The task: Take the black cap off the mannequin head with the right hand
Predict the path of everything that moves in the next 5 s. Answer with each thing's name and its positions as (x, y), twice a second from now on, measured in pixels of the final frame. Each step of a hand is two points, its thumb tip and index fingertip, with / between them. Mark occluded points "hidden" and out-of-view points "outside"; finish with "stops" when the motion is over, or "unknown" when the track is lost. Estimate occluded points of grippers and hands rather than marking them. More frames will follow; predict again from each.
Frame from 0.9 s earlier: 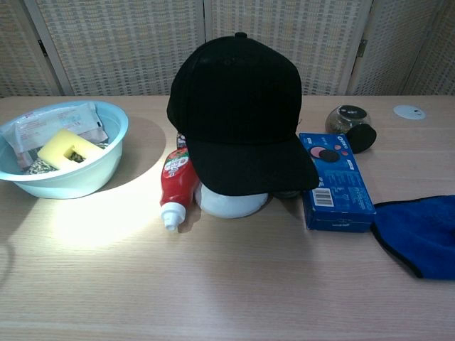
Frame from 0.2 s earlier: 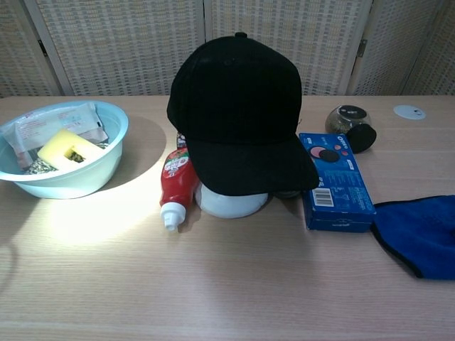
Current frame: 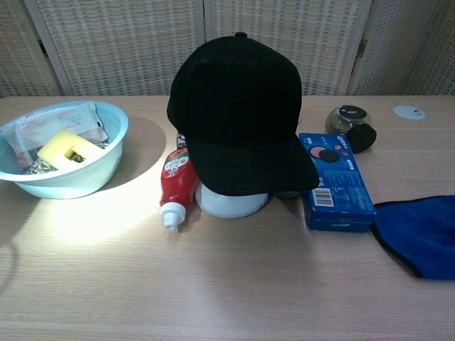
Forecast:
black baseball cap: (240, 115) (240, 115) (240, 115) (240, 115) (242, 117) (240, 117) (238, 112) (234, 105) (230, 100) (227, 59) (217, 9)
right robot hand: outside (397, 154)/(361, 85) (359, 188)/(319, 116) (331, 201)/(293, 132) (296, 199)/(257, 131) (283, 186)/(255, 134) (285, 168)/(289, 150) (283, 157)/(297, 144) (278, 151)/(294, 139) (276, 105)/(297, 94) (264, 52)/(291, 44)

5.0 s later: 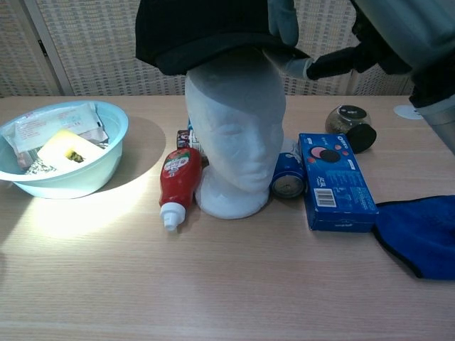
black baseball cap: (217, 9) (232, 0) (321, 0) (345, 34) (338, 81) (336, 115) (337, 127) (340, 144) (343, 159) stops
right robot hand: (264, 52)/(291, 44) outside (391, 2)/(416, 0) (388, 58)/(413, 49) (371, 105)/(390, 97) (366, 143)/(376, 125) (378, 167)/(360, 106) (391, 181)/(355, 91) (410, 168)/(378, 67) outside outside

